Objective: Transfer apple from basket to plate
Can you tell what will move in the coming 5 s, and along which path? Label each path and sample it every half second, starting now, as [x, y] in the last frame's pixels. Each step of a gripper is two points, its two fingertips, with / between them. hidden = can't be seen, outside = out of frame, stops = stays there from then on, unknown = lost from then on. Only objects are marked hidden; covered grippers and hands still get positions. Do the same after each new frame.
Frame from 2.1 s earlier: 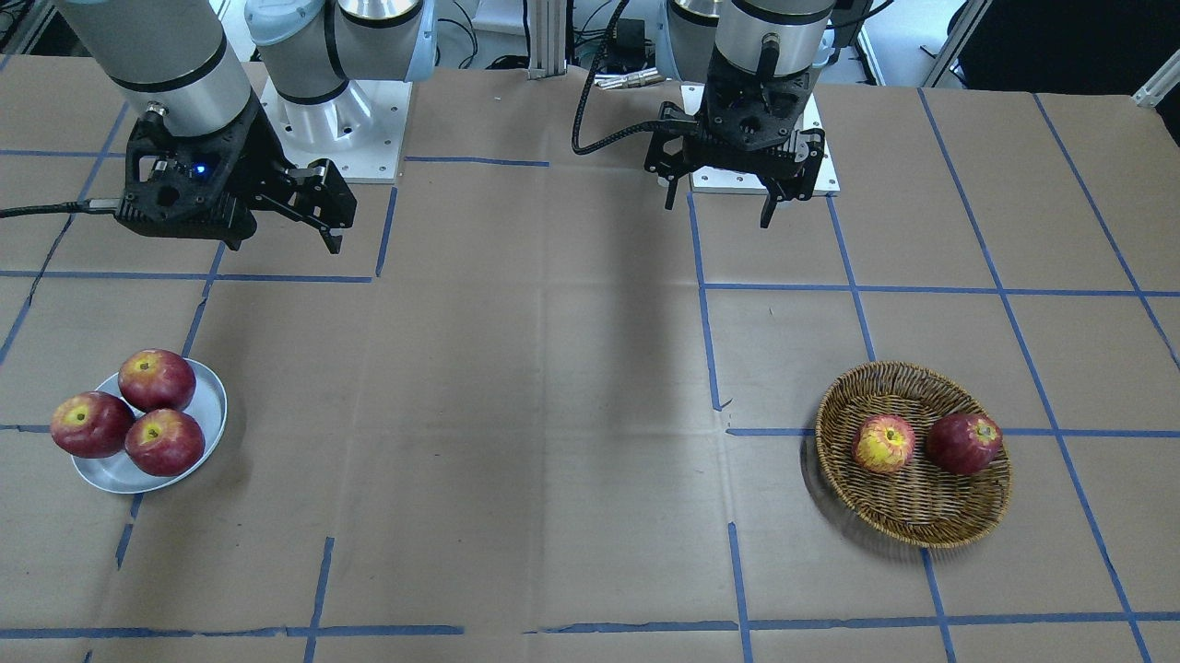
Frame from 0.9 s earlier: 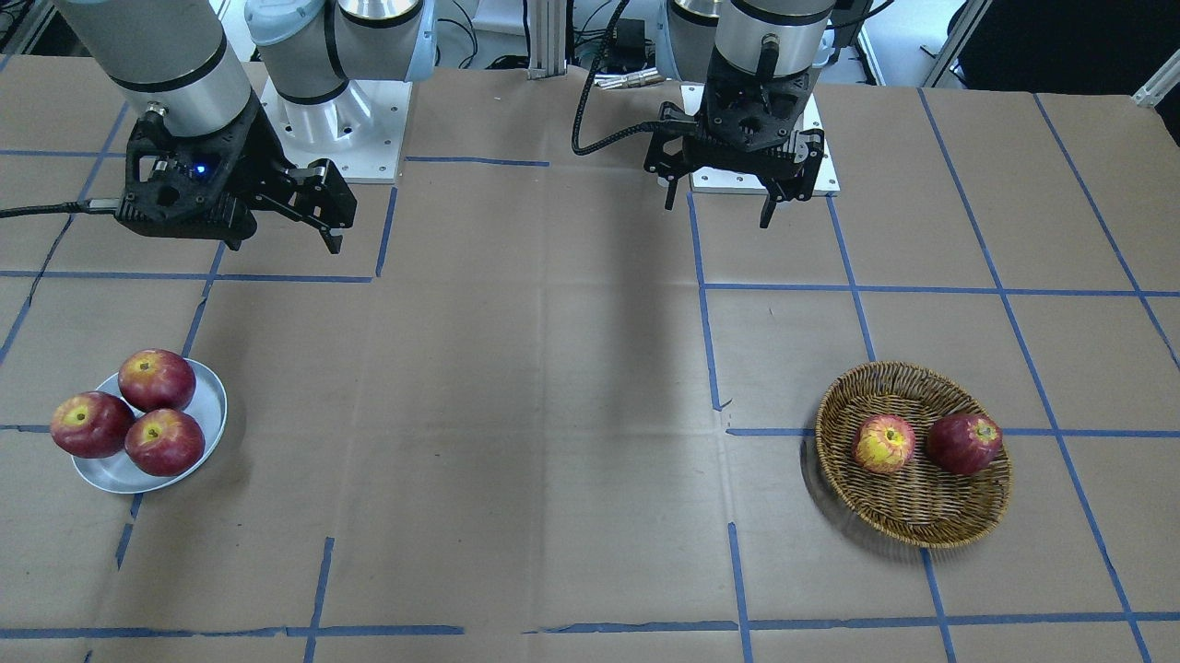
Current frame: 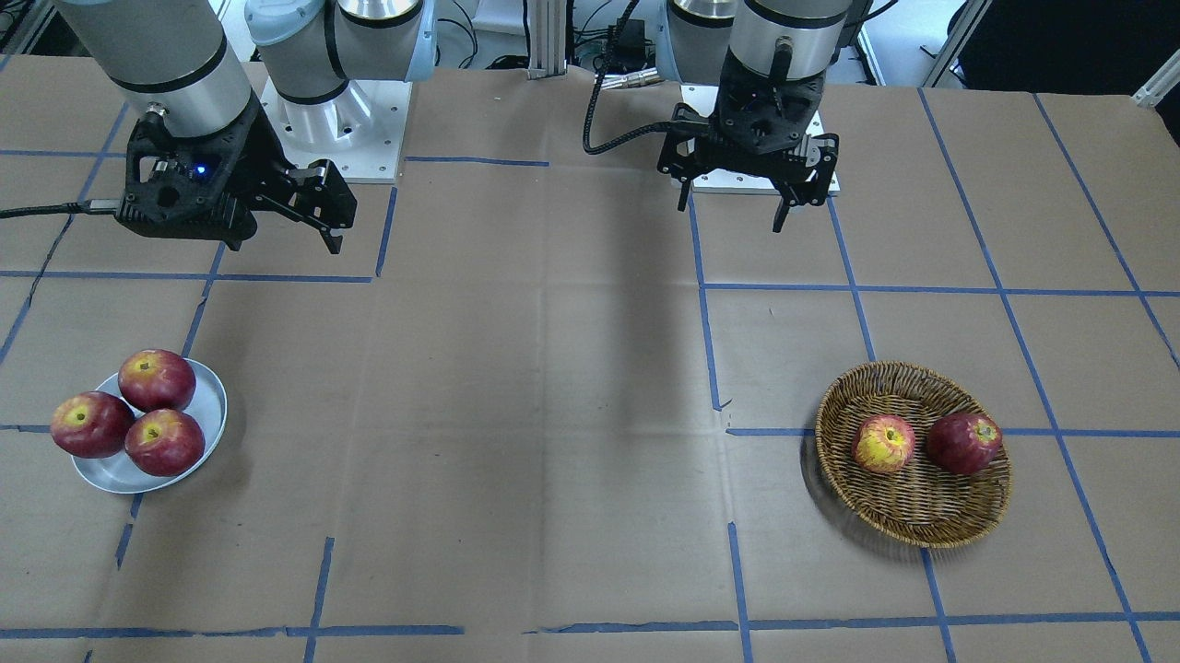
yellow-red apple: [885, 444] [885, 444] [885, 444] [885, 444] [885, 444] [885, 444] [822, 436] [752, 427] [631, 427] [550, 429] [541, 428]
robot's left gripper: [771, 226]/[686, 207] [862, 280]/[782, 259] [906, 348]/[834, 336] [923, 428]/[852, 412] [915, 452]/[847, 437] [903, 456]/[840, 440] [889, 455]/[848, 445] [813, 435]/[769, 429] [630, 427]/[588, 428] [563, 439]/[523, 438] [554, 437]/[515, 436]

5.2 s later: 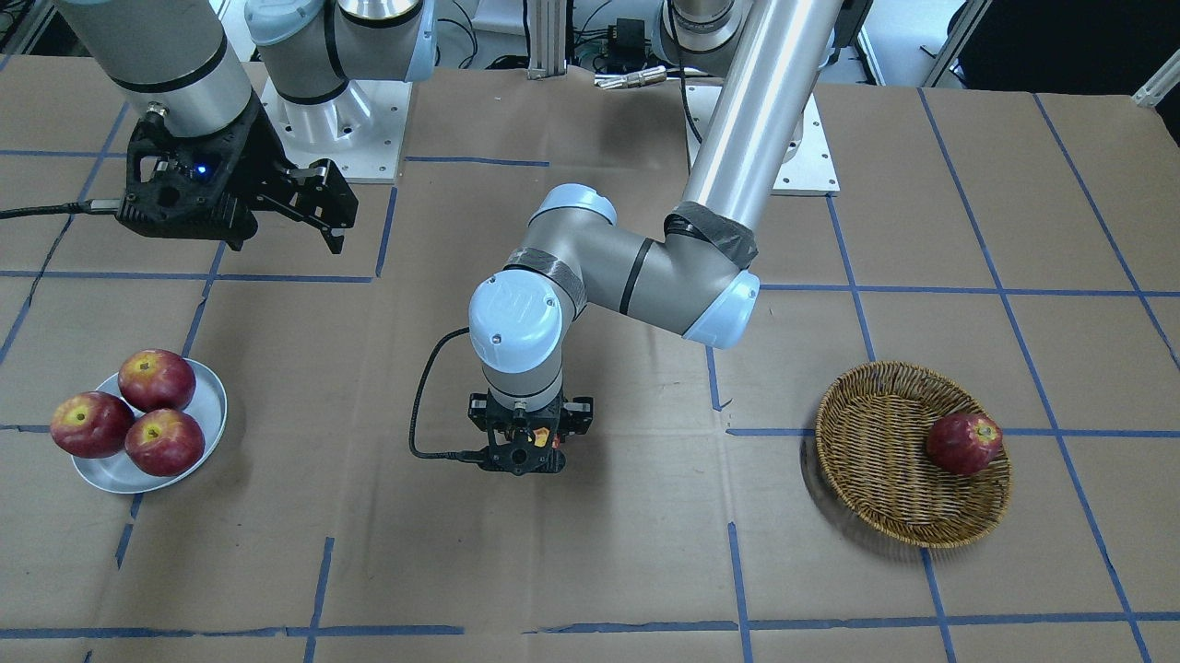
yellow-red apple: [537, 427] [537, 427] [537, 427] [537, 427] [537, 427] [537, 427] [537, 427] [537, 427] [537, 427] [500, 423] [453, 417]
robot's left gripper: [556, 437]/[512, 436] [570, 437]/[498, 433] [678, 363]/[592, 350] [804, 191]/[708, 174] [814, 156]/[725, 142] [833, 154]/[745, 143] [836, 152]/[748, 142] stops
robot's right gripper: [333, 244]/[243, 242] [333, 244]/[242, 242] [333, 244]/[242, 242] [332, 243]/[241, 241] [334, 249]/[243, 247] [388, 281]/[300, 276] [513, 352]/[430, 344] [576, 428]/[504, 421] [571, 433]/[505, 427] [564, 426]/[500, 420] [545, 430]/[505, 426]

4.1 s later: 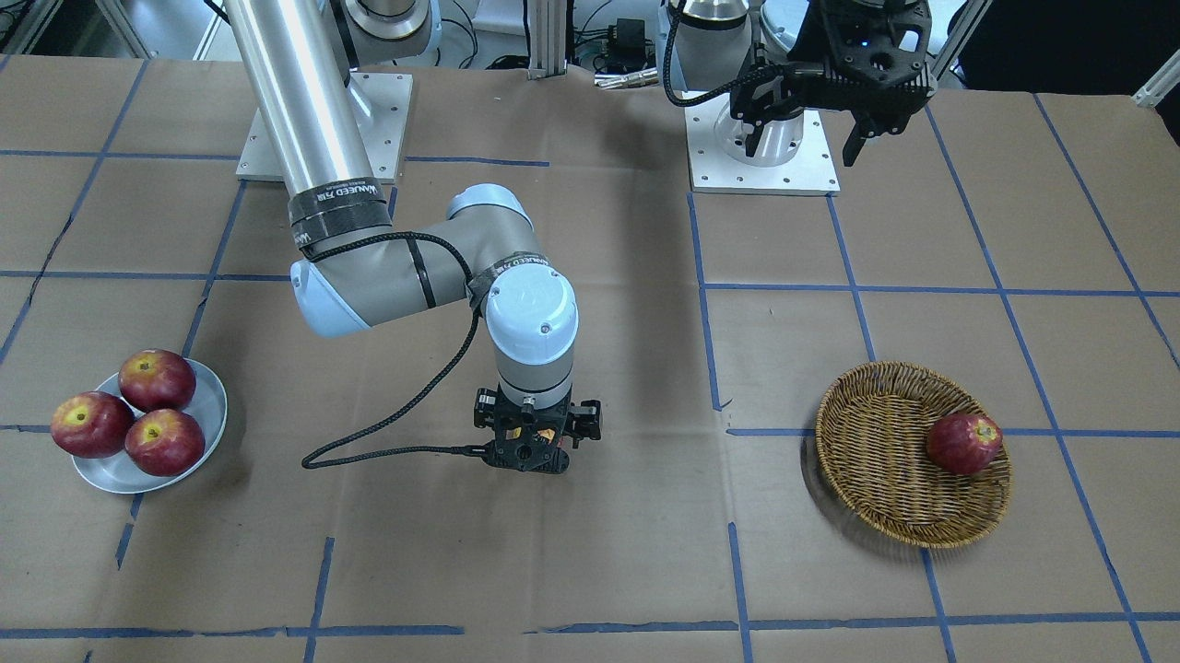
yellow-red apple: [537, 427] [490, 421] [443, 416] [379, 408] [229, 393] [80, 377] [79, 384] [95, 392] [107, 397] stops
robot's right gripper: [569, 431]/[503, 425] [560, 427]/[503, 421] [537, 428]/[495, 424] [393, 403]/[344, 401] [162, 387]/[107, 392] [113, 382]/[63, 389] [133, 394]/[86, 401] [137, 403]/[91, 410] [129, 401]/[46, 412] [130, 381]/[38, 392] [252, 301]/[158, 307]

